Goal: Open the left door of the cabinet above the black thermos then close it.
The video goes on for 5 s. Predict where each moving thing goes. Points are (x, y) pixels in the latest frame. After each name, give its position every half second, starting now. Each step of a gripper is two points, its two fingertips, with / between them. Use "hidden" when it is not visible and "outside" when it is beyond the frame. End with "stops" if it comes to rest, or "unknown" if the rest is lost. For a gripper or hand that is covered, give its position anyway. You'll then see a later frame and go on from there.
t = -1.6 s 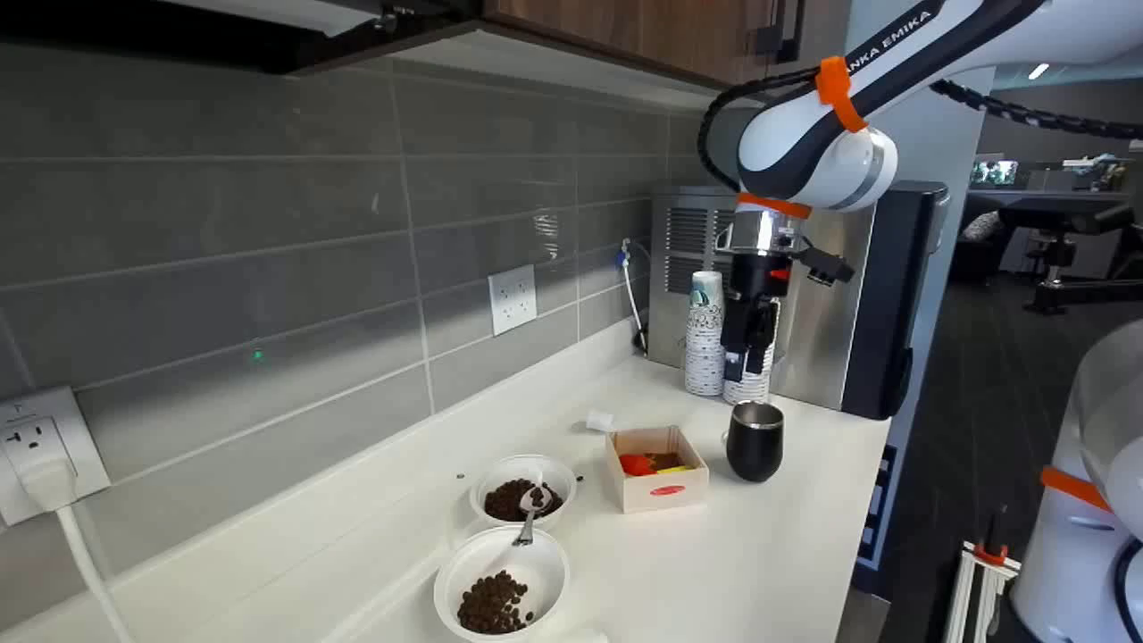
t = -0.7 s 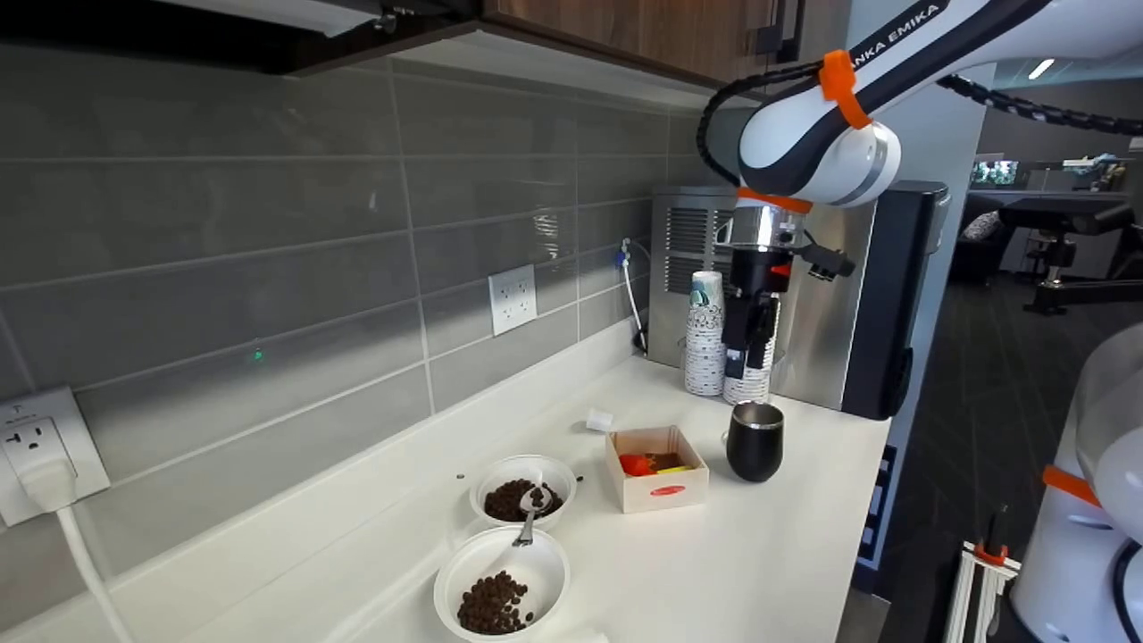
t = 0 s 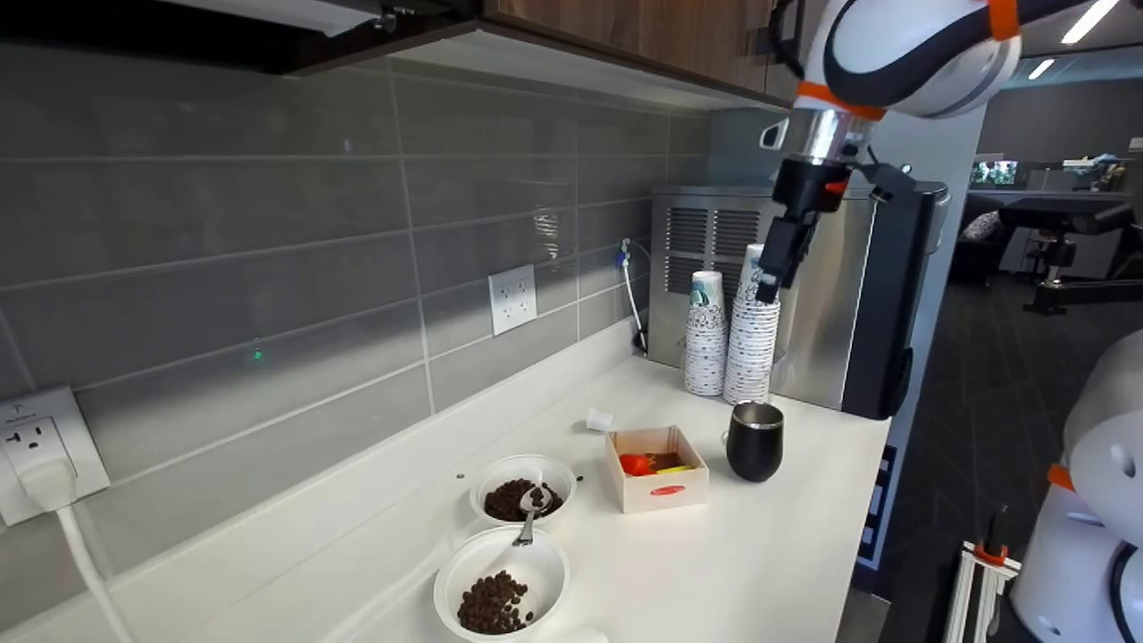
dark wooden cabinet door: (664, 32) (664, 32) (664, 32) (664, 32) (664, 32) (664, 32) (664, 32) (664, 32) (665, 32) (674, 31) (699, 30)
gripper: (783, 286)/(767, 301) (817, 141)/(789, 150) (861, 10)/(816, 13) outside outside outside (814, 5)/(759, 11) (820, 1)/(766, 7) outside/(769, 5) outside/(785, 0) outside

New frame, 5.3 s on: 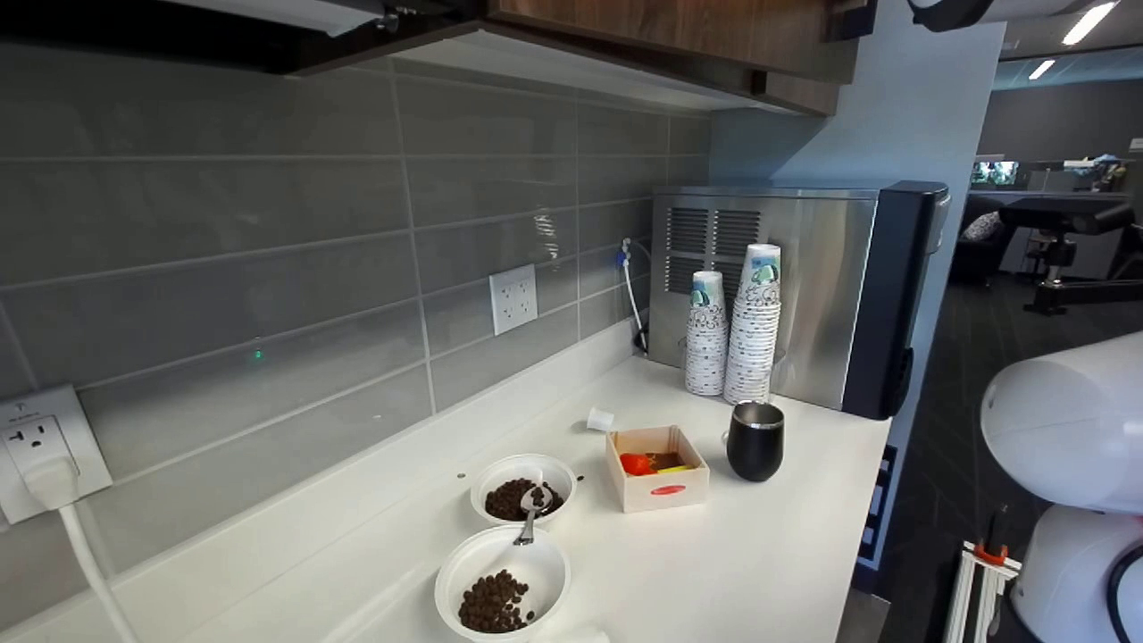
dark wooden cabinet door: (716, 30) (731, 29) (745, 29) (751, 27) (759, 27) (763, 27) (763, 27) (759, 27) (741, 28) (711, 29) (687, 31)
gripper: outside outside outside outside outside outside outside outside outside outside (840, 0)/(788, 7)

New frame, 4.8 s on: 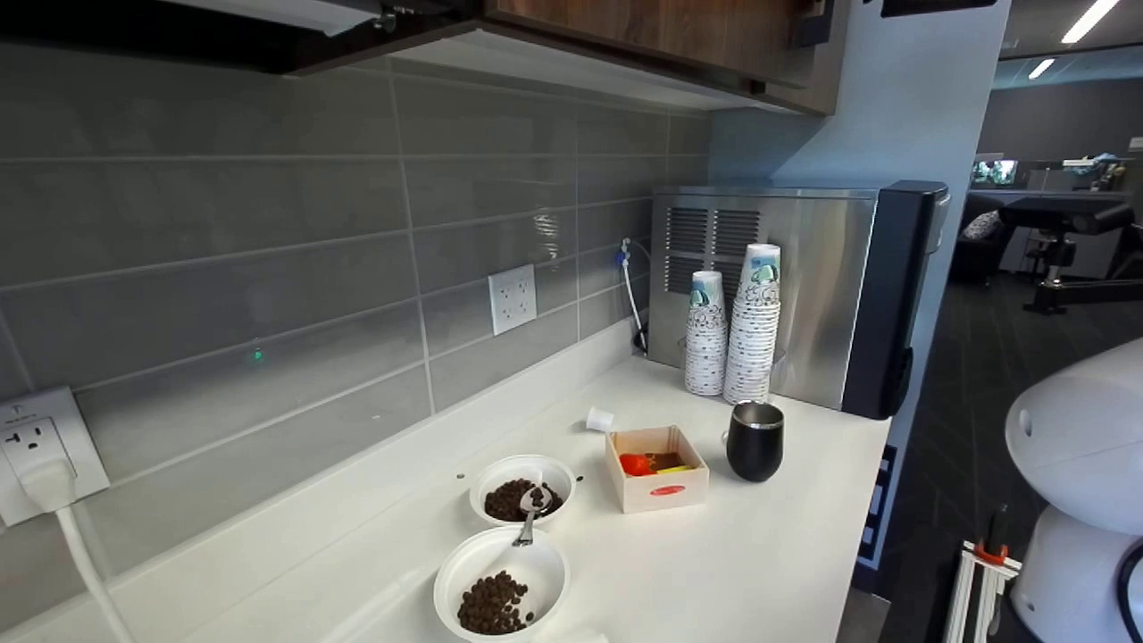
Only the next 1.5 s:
dark wooden cabinet door: (691, 30) (681, 31) (671, 32) (664, 32)
gripper: outside/(808, 3) (807, 6)/(758, 11) outside/(750, 0) (823, 25)/(781, 34)

